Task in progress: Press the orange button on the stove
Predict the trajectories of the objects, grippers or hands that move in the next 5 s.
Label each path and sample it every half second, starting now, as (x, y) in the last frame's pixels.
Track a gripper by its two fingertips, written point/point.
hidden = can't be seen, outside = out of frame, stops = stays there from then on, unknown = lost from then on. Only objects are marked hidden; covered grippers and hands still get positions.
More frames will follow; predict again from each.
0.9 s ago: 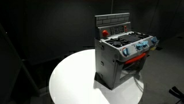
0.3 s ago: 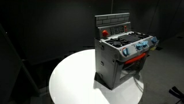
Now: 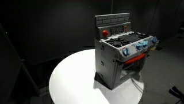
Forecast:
robot gripper: (182, 29)/(183, 29) (162, 26)/(163, 27) (147, 26)/(148, 26) (139, 27)/(140, 27) (133, 27)/(135, 28) (130, 28)/(132, 28) (129, 28)/(130, 28) (128, 28)/(129, 28) (127, 28)/(128, 28) (126, 28)/(127, 29) (126, 29)/(127, 29)

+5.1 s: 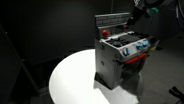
robot gripper: (126, 29)/(127, 29) (126, 28)/(127, 28) (126, 27)/(128, 27) (126, 27)/(128, 27) (126, 27)/(128, 27) (126, 27)/(128, 27) (126, 27)/(127, 27) (126, 27)/(128, 27) (126, 27)/(128, 27) (134, 26)/(137, 26) (143, 25)/(149, 24)

